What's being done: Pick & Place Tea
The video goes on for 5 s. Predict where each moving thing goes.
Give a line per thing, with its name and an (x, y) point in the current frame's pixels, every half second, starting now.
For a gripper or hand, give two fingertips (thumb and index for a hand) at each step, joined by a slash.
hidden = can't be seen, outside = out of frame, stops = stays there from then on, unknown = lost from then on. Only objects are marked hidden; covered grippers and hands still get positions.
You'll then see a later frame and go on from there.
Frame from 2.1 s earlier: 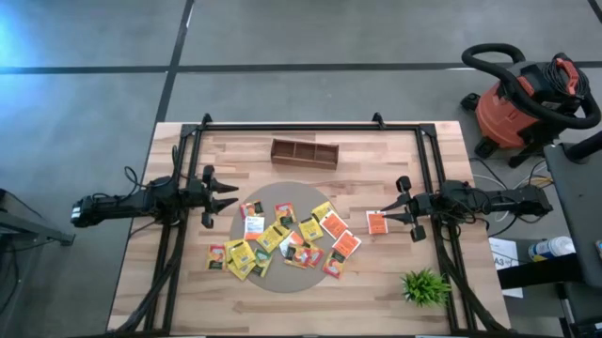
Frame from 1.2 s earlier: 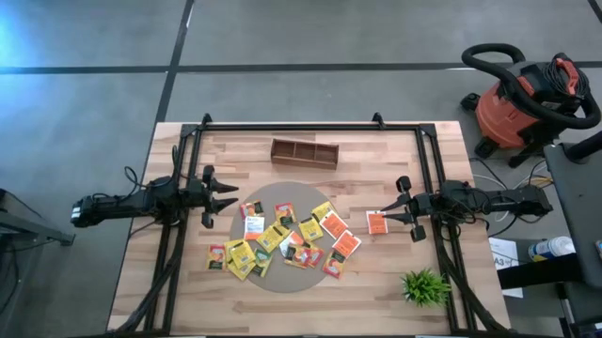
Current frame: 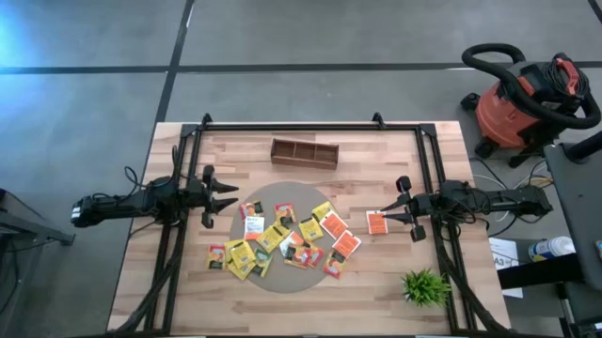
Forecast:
robot's left gripper: (239, 192)/(239, 201) (239, 192)/(239, 201) (239, 192)/(239, 201) (239, 192)/(239, 201) (239, 192)/(239, 201) (239, 192)/(239, 201) (239, 192)/(239, 201) (239, 191)/(239, 201) (233, 183)/(230, 186) (228, 170)/(225, 172) (224, 160)/(222, 162)
robot's right gripper: (382, 216)/(380, 212) (382, 216)/(380, 212) (382, 216)/(380, 212) (382, 216)/(380, 212) (382, 216)/(380, 212) (382, 216)/(380, 212) (382, 216)/(380, 212) (383, 214)/(382, 210) (394, 202)/(393, 198) (410, 158)/(408, 157) (404, 158)/(402, 157)

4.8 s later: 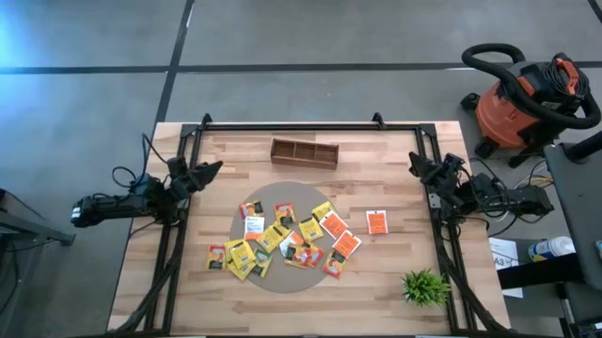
robot's left gripper: (226, 165)/(223, 167) (226, 160)/(224, 160) (228, 160)/(226, 160) (221, 151)/(218, 155) (231, 155)/(230, 159) (249, 164)/(251, 168) (266, 161)/(268, 165) (297, 183)/(298, 191) (338, 197)/(340, 205) (363, 211)/(364, 219) (361, 219)/(362, 227)
robot's right gripper: (410, 154)/(408, 153) (389, 165)/(388, 165) (377, 172)/(375, 172) (364, 172)/(369, 167) (371, 188)/(381, 184) (374, 218)/(385, 214) (379, 219)/(389, 214) (376, 217)/(385, 212) (383, 224)/(390, 219) (385, 229)/(392, 226) (379, 220)/(387, 217)

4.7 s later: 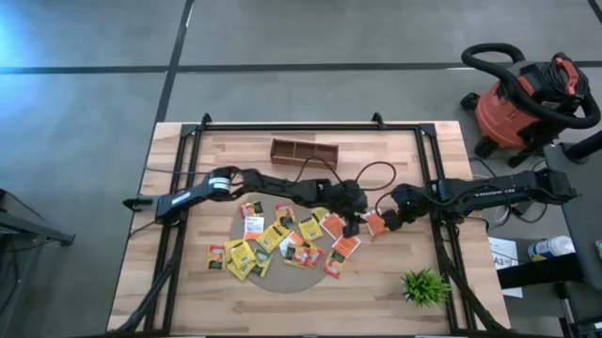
orange and white tea packet: (376, 223) (376, 223) (376, 223) (374, 221) (360, 198) (342, 171) (337, 161) stops
robot's left gripper: (364, 214)/(365, 223) (362, 219)/(363, 227) (362, 216)/(364, 224) (357, 213)/(359, 221) (340, 179)/(343, 188) (334, 171)/(337, 179) (331, 171)/(333, 179) (329, 167)/(332, 175) (328, 168)/(331, 176) (329, 162)/(331, 169) (330, 165)/(330, 166)
robot's right gripper: (384, 225)/(392, 222) (375, 220)/(383, 216) (372, 221)/(378, 217) (373, 216)/(373, 216) (364, 175)/(364, 175) (346, 163)/(346, 163) (341, 157)/(341, 157) stops

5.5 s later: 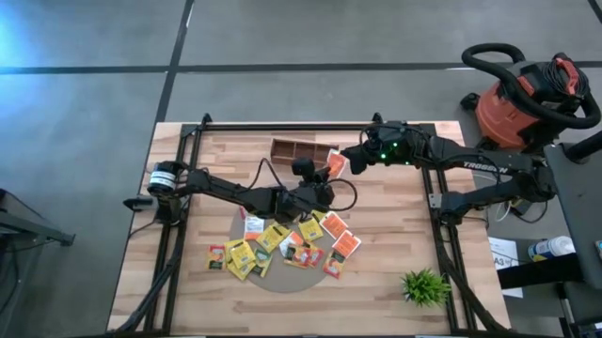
orange and white tea packet: (336, 164) (325, 162) (315, 160) (308, 159) (315, 167) (320, 170) (321, 166) hidden hidden hidden hidden
robot's left gripper: (328, 168)/(328, 168) (330, 173)/(331, 174) (309, 170)/(309, 170) (304, 167)/(304, 168) (308, 175)/(308, 175) (315, 178)/(315, 179) (317, 171)/(317, 172) (311, 172)/(314, 176) (270, 170)/(276, 174) (253, 171)/(257, 174) (250, 169)/(255, 173)
robot's right gripper: (341, 153)/(345, 150) (354, 147)/(357, 140) (351, 155)/(353, 147) (333, 162)/(333, 154) (329, 169)/(329, 160) (329, 170)/(328, 162) (329, 168)/(329, 167) (337, 152)/(337, 152) (329, 145)/(329, 145) stops

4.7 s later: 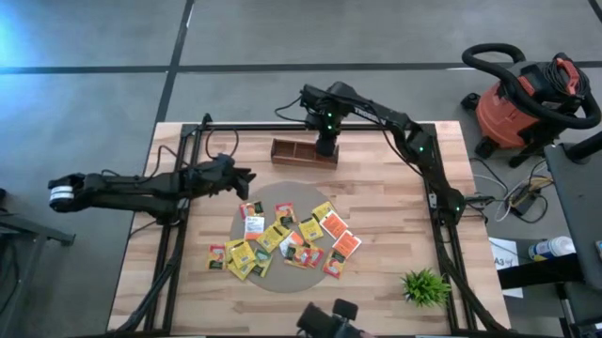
hand on the right: outside outside (356, 330)/(355, 318) (354, 324)/(356, 312) (355, 319)/(359, 306) (356, 318)/(360, 307) (358, 324)/(357, 315) outside outside outside outside
robot's left gripper: (250, 170)/(255, 173) (250, 169)/(255, 173) (250, 169)/(255, 174) (250, 169)/(255, 173) (251, 168)/(256, 173) (251, 168)/(256, 172) (252, 167)/(256, 171) (254, 164)/(258, 168) (256, 167)/(260, 171) (258, 175)/(261, 175) (260, 185)/(263, 185)
robot's right gripper: (326, 145)/(326, 145) (325, 145)/(325, 145) (324, 148)/(325, 143) (322, 137)/(324, 130) (317, 119)/(319, 112) (316, 106)/(319, 98) (312, 104)/(314, 101) (327, 128)/(327, 128) (331, 167)/(331, 167) (342, 203)/(342, 203) (358, 211)/(358, 211)

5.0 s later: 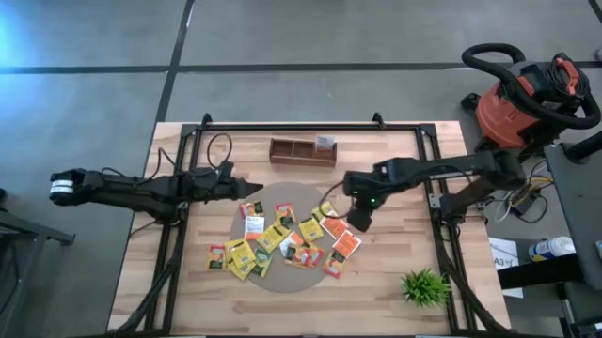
red and yellow tea packet: (285, 214) (285, 214) (285, 214) (285, 214) (285, 214) (285, 214) (285, 214) (286, 214) (287, 213) (296, 211) (313, 208)
robot's left gripper: (260, 185)/(263, 185) (260, 188)/(264, 188) (261, 192)/(265, 193) (262, 195)/(265, 197) (263, 198)/(265, 202) (269, 203)/(271, 210) (277, 205)/(278, 213) (280, 207)/(281, 215) (281, 207)/(282, 214) (285, 188)/(287, 196) (308, 186)/(308, 195)
robot's right gripper: (358, 211)/(358, 211) (353, 209)/(353, 209) (354, 220)/(354, 220) (355, 247)/(359, 242) (320, 232)/(323, 222) (300, 230)/(304, 222) (295, 217)/(301, 215) (288, 218)/(295, 217) (290, 217)/(291, 217) (309, 215)/(309, 215) (323, 209)/(323, 209)

